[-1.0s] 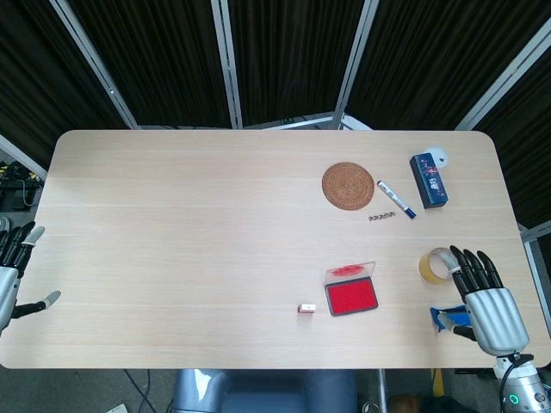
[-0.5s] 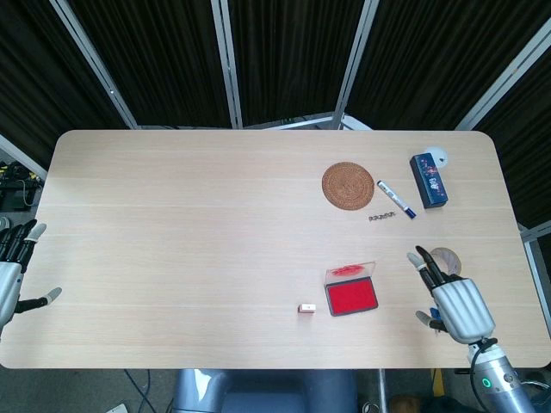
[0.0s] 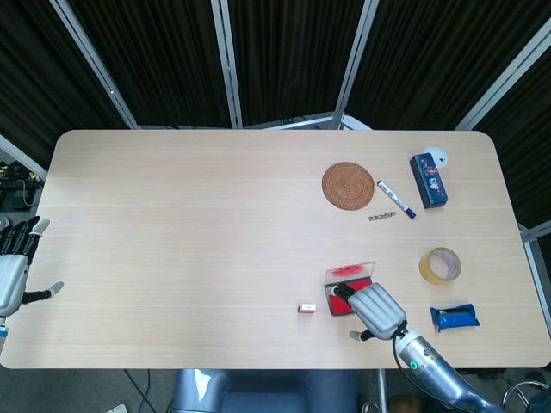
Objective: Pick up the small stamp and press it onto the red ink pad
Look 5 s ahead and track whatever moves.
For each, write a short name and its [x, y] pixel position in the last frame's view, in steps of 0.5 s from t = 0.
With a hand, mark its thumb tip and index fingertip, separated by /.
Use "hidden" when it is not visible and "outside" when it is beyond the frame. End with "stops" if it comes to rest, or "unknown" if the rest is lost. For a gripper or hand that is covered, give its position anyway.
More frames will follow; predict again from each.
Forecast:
small white stamp: [307, 308] [307, 308] [307, 308] [307, 308] [306, 308] [305, 308] [315, 303] [351, 298] stops
right robot hand: [351, 334]/[331, 291] [332, 324]/[313, 291] [321, 320]/[306, 293] [314, 316]/[304, 297] [310, 314]/[303, 300] [308, 313]/[302, 303] [319, 308]/[314, 298] [355, 304]/[351, 292] stops

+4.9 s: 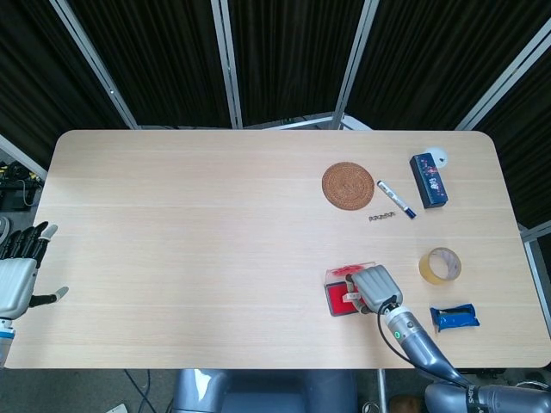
small white stamp: [351, 297] [351, 298] [346, 298] [324, 309] [307, 323] [311, 324] stops
right robot hand: [356, 302]/[351, 291] [356, 302]/[351, 292] [350, 303]/[346, 292] [330, 313]/[324, 302] [313, 326]/[306, 317] [317, 327]/[310, 319] [318, 328]/[310, 318] [320, 330]/[309, 316] [333, 321]/[319, 302] [370, 306]/[360, 270] [423, 292]/[422, 231]

